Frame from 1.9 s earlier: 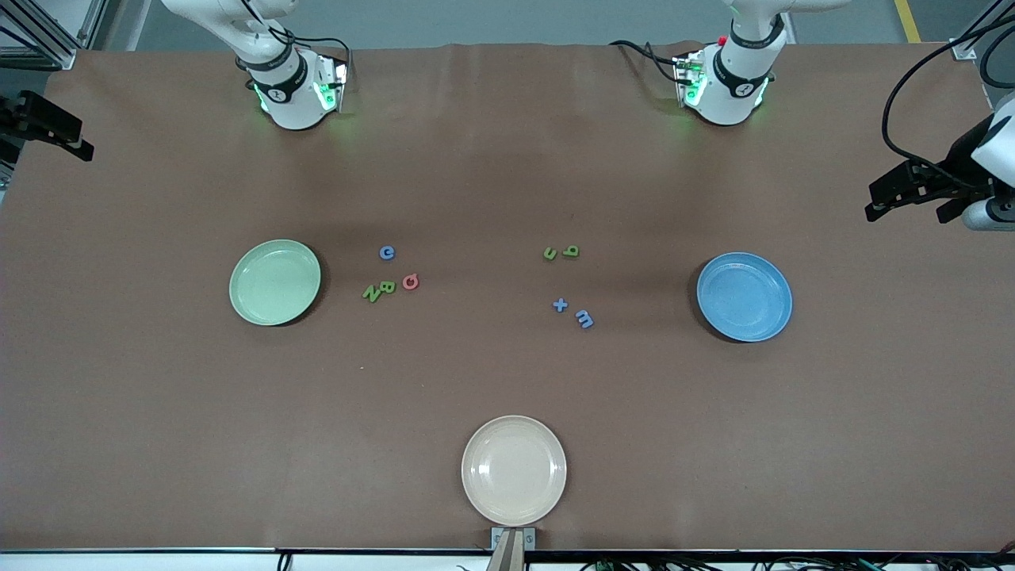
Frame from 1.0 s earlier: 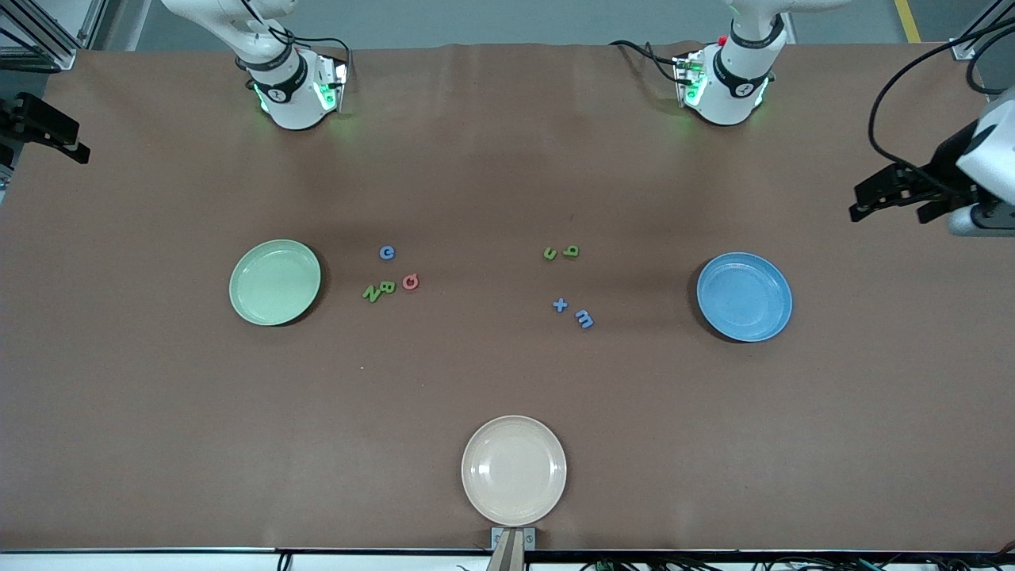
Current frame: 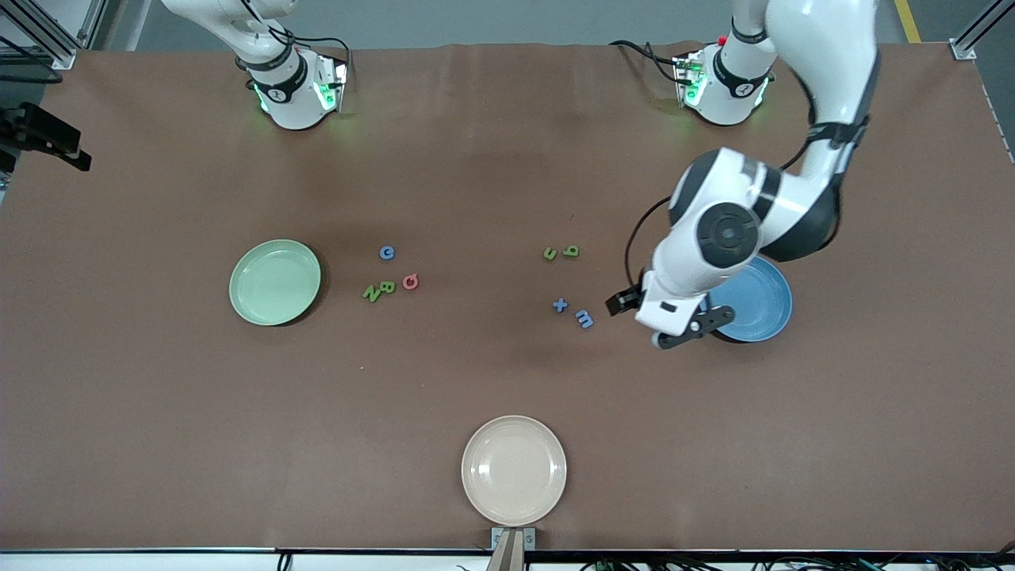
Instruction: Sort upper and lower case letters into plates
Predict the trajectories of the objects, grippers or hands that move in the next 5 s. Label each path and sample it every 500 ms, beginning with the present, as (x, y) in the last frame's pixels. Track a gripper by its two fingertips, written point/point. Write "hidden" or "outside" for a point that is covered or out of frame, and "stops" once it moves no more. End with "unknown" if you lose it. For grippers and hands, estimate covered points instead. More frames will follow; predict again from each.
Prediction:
robot's left gripper: (619, 308)/(663, 290) (584, 328)/(618, 303) (567, 330)/(599, 306) (568, 325)/(598, 303) (572, 323)/(594, 306) (576, 321)/(588, 313) (578, 324)/(587, 318) (626, 318)/(637, 313) (696, 288)/(709, 285) (741, 290)/(754, 289) (756, 293)/(769, 294)
robot's right gripper: (17, 166)/(87, 165) (52, 221)/(116, 220) (96, 240)/(156, 246) (228, 263)/(275, 285) (309, 274)/(344, 299) (340, 281)/(371, 303) (351, 285)/(381, 306) (363, 286)/(386, 301) (366, 291)/(378, 298) (284, 290)/(297, 295) (268, 273)/(281, 277)

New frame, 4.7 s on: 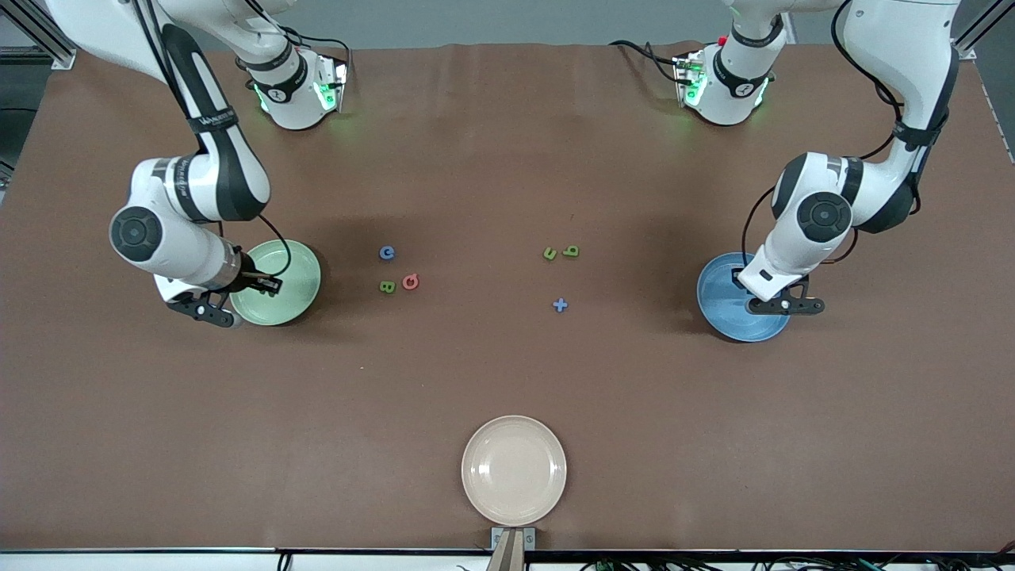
robot's left gripper: (751, 291)/(764, 291) (756, 293)/(768, 294) (743, 296)/(767, 297) (687, 297)/(732, 295) (596, 311)/(634, 293) (555, 315)/(589, 294) (548, 310)/(580, 289) (550, 307)/(573, 293) (550, 308)/(570, 295) (553, 307)/(563, 301) (582, 319)/(592, 313)
robot's right gripper: (263, 284)/(277, 288) (273, 269)/(287, 273) (267, 266)/(281, 271) (267, 269)/(302, 278) (324, 278)/(363, 283) (367, 284)/(404, 291) (368, 287)/(403, 293) (364, 291)/(397, 297) (370, 290)/(394, 295) (383, 284)/(406, 288) (389, 284)/(404, 286)

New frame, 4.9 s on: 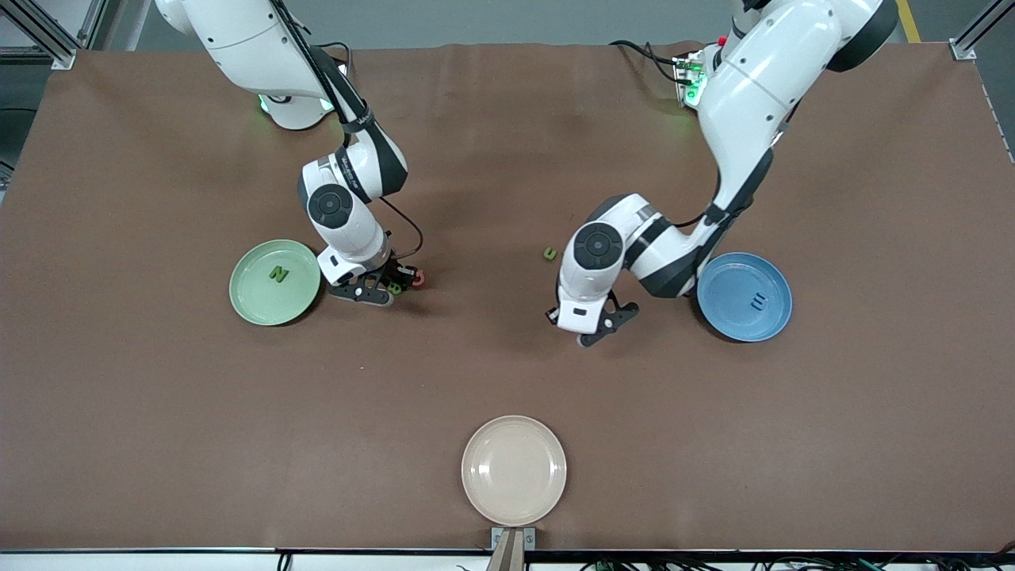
green letter B: (395, 287) (347, 286) (300, 284) (285, 284) stops
robot's left gripper: (568, 317)/(578, 311) (638, 309)/(650, 305) (707, 298)/(719, 296) (738, 291)/(750, 290) (749, 287)/(761, 286) (745, 285)/(757, 285) (719, 290)/(756, 291) (678, 286)/(721, 282) (610, 269)/(645, 246) (570, 267)/(590, 233) (562, 267)/(577, 232)
robot's right gripper: (389, 284)/(405, 286) (366, 286)/(380, 288) (284, 286)/(300, 287) (277, 283)/(292, 284) (274, 279)/(300, 282) (323, 258)/(361, 273) (365, 245)/(400, 261) (368, 247)/(396, 261) (378, 251)/(395, 260) (385, 251)/(397, 257) (346, 263)/(360, 268)

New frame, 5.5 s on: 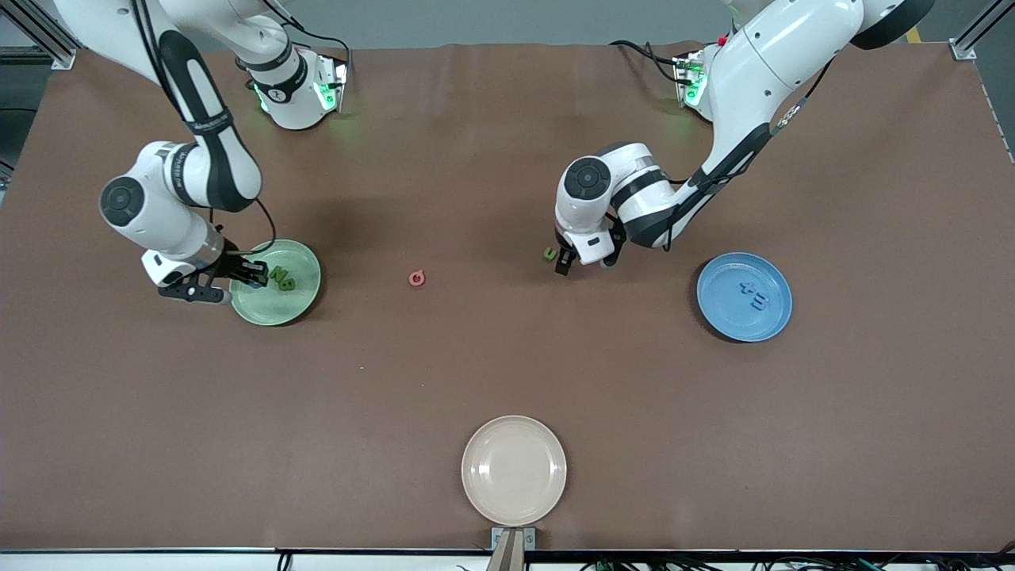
robot's left gripper: (564, 267)/(576, 233) (567, 265)/(576, 238) (568, 262)/(575, 241) (569, 258)/(572, 246) (568, 264)/(571, 254) (596, 287)/(603, 278) (687, 300)/(698, 294) (740, 295)/(752, 293) (734, 291)/(747, 290) (726, 290)/(738, 290) (706, 302)/(743, 302)
robot's right gripper: (251, 281)/(266, 283) (245, 270)/(260, 271) (242, 265)/(278, 270) (330, 257)/(366, 271) (385, 264)/(418, 281) (406, 275)/(432, 289) (413, 281)/(426, 287) (395, 282)/(408, 289) (306, 297)/(321, 302) (254, 298)/(269, 300) (250, 296)/(265, 298)

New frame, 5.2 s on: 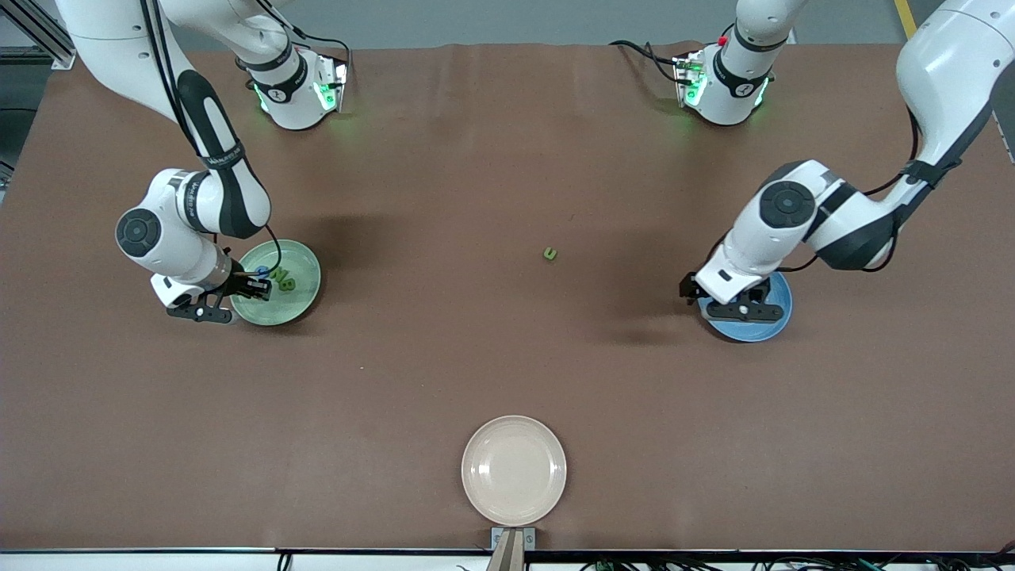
robot's left gripper: (690, 302)/(735, 304) (604, 273)/(648, 277) (554, 242)/(593, 253) (539, 243)/(575, 257) (539, 243)/(568, 257) (540, 247)/(563, 258) (544, 252)/(557, 258) (548, 258)/(558, 263) (583, 288)/(595, 291) (678, 314)/(690, 314) (737, 317)/(749, 317)
robot's right gripper: (251, 295)/(267, 297) (237, 294)/(276, 299) (234, 299)/(274, 303) (234, 299)/(274, 302) (236, 298)/(276, 301) (254, 295)/(295, 302) (245, 292)/(291, 297) (132, 296)/(187, 293) (79, 278)/(134, 280) (56, 274)/(114, 278) (58, 268)/(117, 271)

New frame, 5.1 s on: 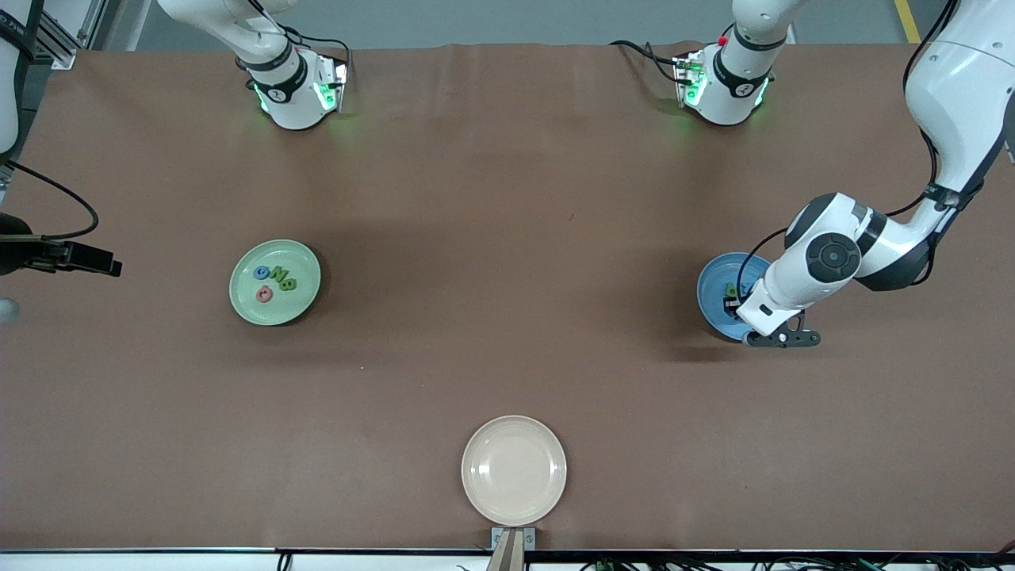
robot's left gripper: (738, 316)/(751, 316) (735, 314)/(750, 314) (731, 316)/(774, 314) (733, 317)/(776, 316) (737, 314)/(781, 313) (759, 306)/(803, 306) (779, 298)/(826, 297) (815, 282)/(867, 279) (845, 251)/(903, 248) (867, 251)/(930, 249) (892, 230)/(960, 227)
robot's right gripper: (59, 267)/(117, 270) (65, 248)/(122, 252) (76, 227)/(133, 230) (71, 201)/(130, 204) (58, 183)/(121, 186) (53, 171)/(117, 174) (47, 158)/(111, 162) (39, 142)/(104, 147) (24, 134)/(91, 138) (24, 141)/(92, 146) (27, 147)/(94, 152)

